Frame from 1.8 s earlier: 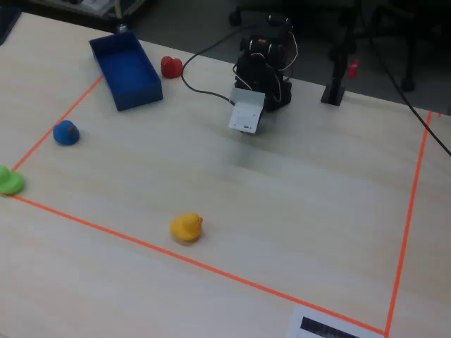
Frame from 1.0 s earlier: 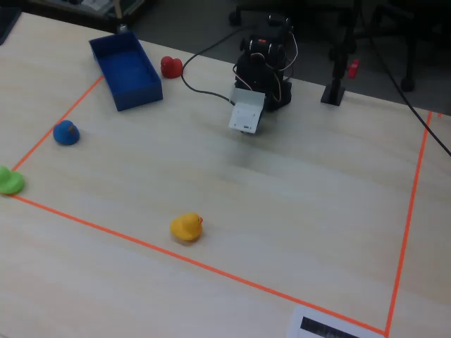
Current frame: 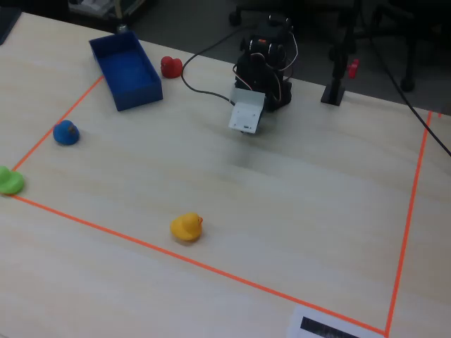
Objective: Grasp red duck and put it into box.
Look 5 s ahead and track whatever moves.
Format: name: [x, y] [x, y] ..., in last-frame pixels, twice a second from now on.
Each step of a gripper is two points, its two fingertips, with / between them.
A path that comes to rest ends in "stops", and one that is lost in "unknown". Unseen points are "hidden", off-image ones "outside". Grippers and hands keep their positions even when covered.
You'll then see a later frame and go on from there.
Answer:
gripper: [245, 134]/[245, 134] [245, 135]/[247, 135] [245, 134]/[245, 134] [223, 119]/[223, 119] [152, 39]/[153, 41] [167, 11]/[158, 18] [187, 40]/[177, 49] [176, 55]/[165, 67] [170, 58]/[160, 70] [171, 62]/[163, 73] [173, 61]/[165, 71]

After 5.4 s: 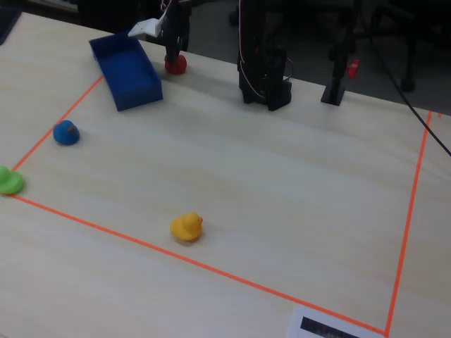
red duck: [175, 64] [158, 45] [140, 35] [127, 59] [129, 73] [128, 77] stops
gripper: [174, 61]/[173, 63] [159, 47]/[157, 48] [140, 30]/[138, 31] [118, 59]/[116, 60] [130, 72]/[129, 74] [111, 61]/[103, 66] [123, 43]/[122, 45] [218, 97]/[218, 97] [244, 136]/[244, 136] stops

